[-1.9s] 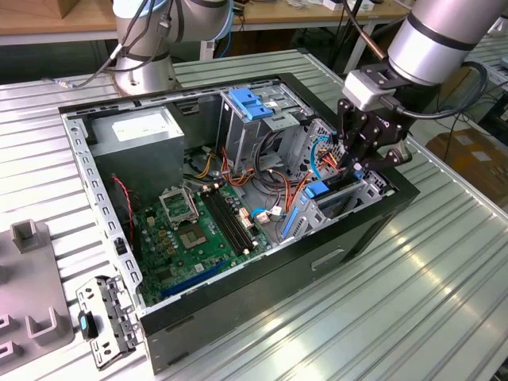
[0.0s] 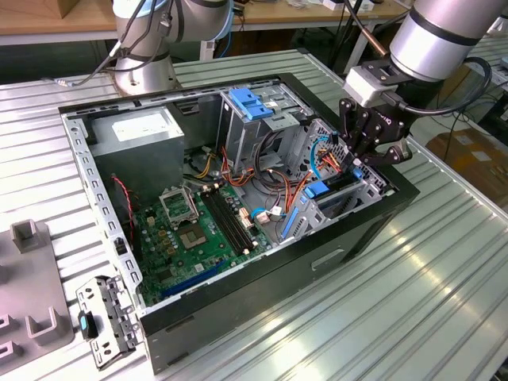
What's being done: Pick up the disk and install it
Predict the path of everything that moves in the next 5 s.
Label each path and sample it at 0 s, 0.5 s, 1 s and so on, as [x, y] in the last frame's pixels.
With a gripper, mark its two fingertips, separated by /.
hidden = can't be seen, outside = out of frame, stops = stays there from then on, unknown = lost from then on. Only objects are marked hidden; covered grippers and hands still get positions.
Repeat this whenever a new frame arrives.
gripper: [347, 167]/[348, 167] [348, 167]/[348, 167] [344, 169]/[344, 169] [346, 164]/[346, 164] [345, 152]/[346, 152] [336, 134]/[336, 134] [334, 129]/[334, 129] [332, 130]/[332, 130] [331, 132]/[339, 138] [333, 131]/[342, 138] [334, 130]/[343, 137]

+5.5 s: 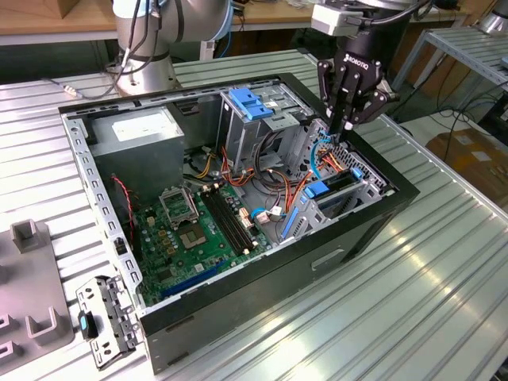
gripper: [332, 134]/[342, 140] [334, 139]/[338, 142] [335, 141]/[338, 143] [337, 145]/[340, 147] [334, 148]/[336, 150] [334, 151]/[337, 153] [339, 159]/[341, 161] [339, 161]/[342, 163] [339, 163]/[341, 165] stops

